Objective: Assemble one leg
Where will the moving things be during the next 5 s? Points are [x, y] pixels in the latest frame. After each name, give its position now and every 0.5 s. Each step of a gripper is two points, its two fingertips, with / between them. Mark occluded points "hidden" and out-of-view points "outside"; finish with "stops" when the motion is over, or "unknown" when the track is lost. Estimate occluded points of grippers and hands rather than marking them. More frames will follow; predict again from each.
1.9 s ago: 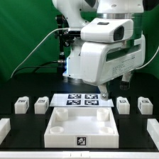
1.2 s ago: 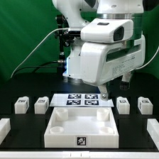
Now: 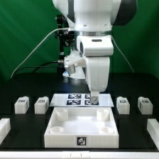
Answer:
white square tabletop: [82, 127] [82, 128] [85, 129] [85, 129] [94, 130] [107, 133] [118, 136] [121, 137] stops
gripper: [93, 101]/[89, 92] [86, 116]/[84, 105] [85, 113]/[84, 109] [84, 111]/[84, 110] [84, 111]/[84, 110] [112, 119]/[112, 118] [118, 120]/[117, 119] [118, 123]/[116, 117] [118, 126]/[115, 114] [118, 127]/[115, 114] [125, 113]/[134, 102]

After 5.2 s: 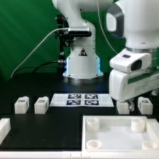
white table leg with tags: [145, 106] [145, 106] [145, 106] [145, 106] [145, 106] [145, 106] [148, 106] [148, 103] [146, 93] [145, 82] [144, 83]
gripper: [133, 110]/[148, 102] [137, 107]/outside [135, 105]/[158, 103] [140, 102]/outside [138, 104]/outside [139, 105]/[157, 104] [143, 104]/[153, 104] [143, 104]/[153, 104] [141, 89]/[152, 87] [138, 84]/[149, 82] [135, 85]/[149, 83]

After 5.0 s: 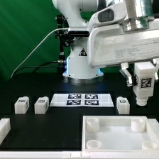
white table leg with tags: [144, 83] [137, 93] [149, 111] [151, 124] [152, 124] [153, 123] [153, 125] [153, 128] [153, 129] stops
gripper: [135, 85]/[149, 83] [130, 96]/[144, 94] [140, 113]/[155, 110] [141, 125]/[156, 123] [143, 125]/[158, 123] [144, 125]/[158, 123] [143, 126]/[157, 124] [143, 132]/[157, 130] [134, 134]/outside [133, 134]/outside [135, 123]/outside

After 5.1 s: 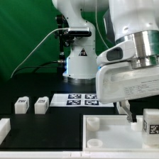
gripper: [135, 121]/outside [139, 121]/outside [143, 123]/outside [146, 123]/outside [145, 122]/[158, 124] [147, 121]/[154, 125] [139, 120]/outside [134, 126]/outside [142, 125]/outside [145, 123]/[156, 127] [146, 123]/[154, 128]

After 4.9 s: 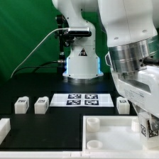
gripper: [146, 123]/[153, 128] [135, 123]/outside [135, 127]/outside [144, 124]/outside [149, 122]/[157, 129] [148, 121]/[156, 132] [135, 125]/outside [136, 125]/outside [147, 123]/outside [155, 123]/[158, 131] [157, 123]/[157, 131]

